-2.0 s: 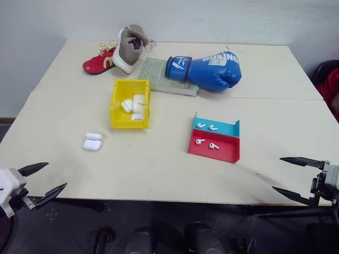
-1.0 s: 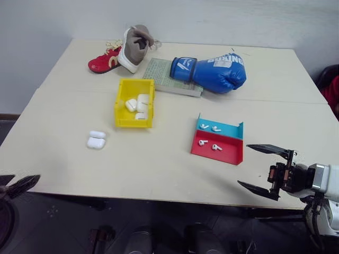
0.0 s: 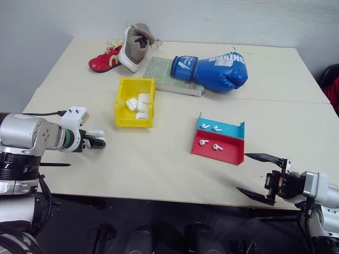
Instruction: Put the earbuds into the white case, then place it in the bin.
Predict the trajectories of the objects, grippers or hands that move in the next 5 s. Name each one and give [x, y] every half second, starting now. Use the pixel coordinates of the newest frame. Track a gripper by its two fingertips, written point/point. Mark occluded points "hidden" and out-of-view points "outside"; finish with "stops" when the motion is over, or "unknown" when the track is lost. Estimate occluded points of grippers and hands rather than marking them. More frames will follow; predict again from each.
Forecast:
white earbud charging case: [96, 139] [99, 138] [100, 139] [100, 141] [134, 139] [167, 160] [172, 161] [170, 161] [170, 167] [169, 169] [168, 170]
left gripper: [100, 142]/[105, 144] [104, 141]/[110, 142] [105, 141]/[111, 143] [104, 143]/[110, 146] [134, 134]/[144, 153] [168, 146]/[177, 178] [173, 147]/[181, 179] [171, 148]/[179, 178] [171, 153]/[179, 183] [170, 155]/[178, 184] [169, 156]/[177, 185]
right gripper: [244, 154]/[236, 187] [244, 154]/[236, 187] [241, 152]/[232, 185] [238, 149]/[229, 181] [251, 152]/[242, 182] [276, 170]/[261, 194] [223, 138]/[214, 162] [219, 141]/[212, 156] [218, 143]/[213, 155] [217, 144]/[213, 153] [217, 146]/[215, 151]

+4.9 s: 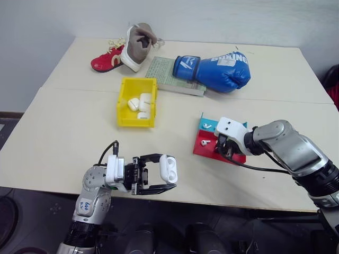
white earbud charging case: [168, 170] [168, 169] [167, 155] [167, 143] [169, 135] [171, 132] [173, 134] [170, 137] [162, 146] [158, 151] [158, 152]
white earbud: [219, 148] [219, 148] [219, 140] [207, 126] [188, 116] [179, 116] [179, 124] [175, 131] [166, 140] [161, 145] [161, 145]
left gripper: [169, 156]/[177, 185] [169, 156]/[177, 185] [166, 143]/[176, 171] [166, 131]/[177, 159] [167, 124]/[179, 153] [169, 122]/[181, 152] [171, 123]/[183, 154] [168, 127]/[180, 157] [162, 135]/[172, 164] [158, 140]/[167, 168] [158, 140]/[167, 168]
right gripper: [217, 146]/[215, 151] [217, 147]/[215, 151] [217, 137]/[216, 142] [205, 121]/[204, 129] [186, 107]/[184, 119] [176, 106]/[174, 119] [180, 112]/[179, 129] [201, 112]/[197, 139] [242, 117]/[230, 139] [250, 109]/[238, 132] [224, 108]/[220, 128]

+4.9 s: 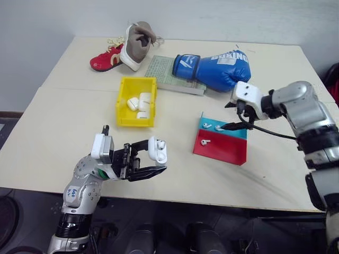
white earbud charging case: [158, 151] [157, 152] [158, 153] [158, 153] [157, 152] [157, 152] [159, 143] [163, 133] [168, 131] [171, 130] [169, 135]
white earbud: [161, 145] [160, 146] [162, 148] [161, 147] [160, 146] [160, 146] [162, 137] [166, 127] [171, 124] [173, 123] [172, 129]
white earbud: [219, 128] [217, 128] [215, 128] [215, 127] [215, 126] [215, 126] [219, 107] [208, 106] [184, 123] [174, 131] [173, 138]
left gripper: [158, 140]/[167, 168] [157, 141]/[166, 168] [158, 143]/[168, 170] [157, 142]/[168, 169] [157, 141]/[167, 168] [157, 141]/[167, 168] [158, 133]/[169, 159] [162, 124]/[173, 149] [168, 122]/[179, 146] [170, 121]/[180, 145] [168, 126]/[176, 149]
right gripper: [225, 107]/[220, 128] [220, 114]/[221, 132] [216, 121]/[216, 129] [213, 122]/[213, 129] [211, 123]/[212, 130] [211, 124]/[212, 130] [218, 104]/[217, 111] [206, 102]/[205, 111] [182, 117]/[181, 126] [174, 125]/[173, 135] [189, 127]/[188, 138]

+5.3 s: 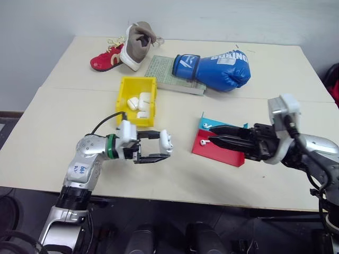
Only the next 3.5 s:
white earbud charging case: [166, 143] [166, 138] [157, 129] [154, 120] [165, 124] [174, 134] [158, 113] [142, 92]
left gripper: [166, 134]/[171, 156] [165, 129]/[170, 150] [156, 121]/[163, 141] [152, 114]/[160, 133] [163, 116]/[170, 137] [172, 123]/[179, 146] [155, 105]/[164, 123] [138, 88]/[150, 99]
right gripper: [209, 129]/[208, 138] [217, 137]/[213, 144] [237, 144]/[231, 153] [244, 130]/[229, 149] [218, 119]/[207, 135] [198, 125]/[192, 132] [229, 122]/[214, 137] [260, 119]/[236, 142]

